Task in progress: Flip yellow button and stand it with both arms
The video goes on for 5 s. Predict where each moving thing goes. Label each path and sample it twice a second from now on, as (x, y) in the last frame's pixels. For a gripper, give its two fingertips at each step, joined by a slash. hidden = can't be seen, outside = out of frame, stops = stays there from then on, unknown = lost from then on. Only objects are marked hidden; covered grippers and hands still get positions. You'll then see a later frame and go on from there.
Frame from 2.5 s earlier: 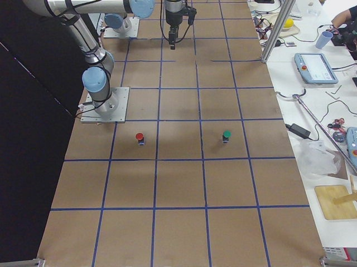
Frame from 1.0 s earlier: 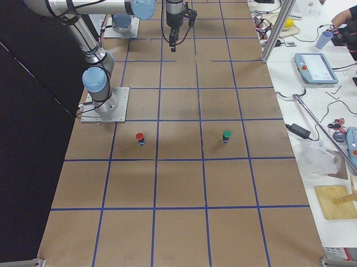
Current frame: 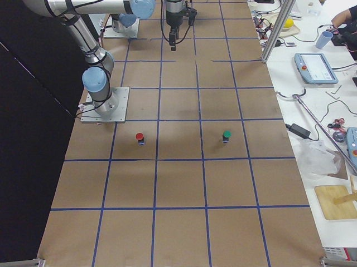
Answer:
black two-finger gripper: (173, 51)/(173, 46) (172, 49)/(172, 45) (171, 48)/(171, 44) (170, 47)/(170, 43) (170, 45)/(170, 40) (171, 35)/(170, 31) (173, 25)/(171, 21) (177, 16)/(175, 12) (179, 9)/(177, 6) stops

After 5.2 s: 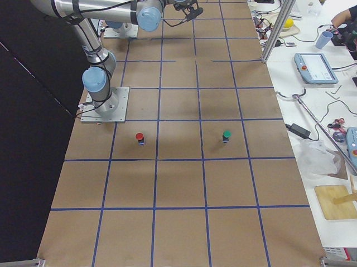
black two-finger gripper: (178, 9)/(176, 6) (179, 8)/(177, 5) (180, 7)/(178, 5) (183, 23)/(182, 20) (187, 42)/(187, 39) (187, 65)/(186, 61) (185, 89)/(183, 85) (189, 108)/(186, 106) (189, 122)/(187, 119) (189, 135)/(186, 132) (188, 137)/(185, 134)

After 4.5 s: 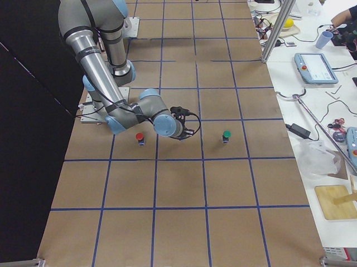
black two-finger gripper: (189, 135)/(186, 132) (188, 137)/(185, 134) (188, 136)/(185, 134) (192, 132)/(187, 128) (194, 125)/(188, 119) (190, 104)/(185, 99) (185, 83)/(182, 78) (180, 64)/(179, 59) (177, 52)/(177, 47) (178, 48)/(178, 44) (179, 46)/(179, 42)

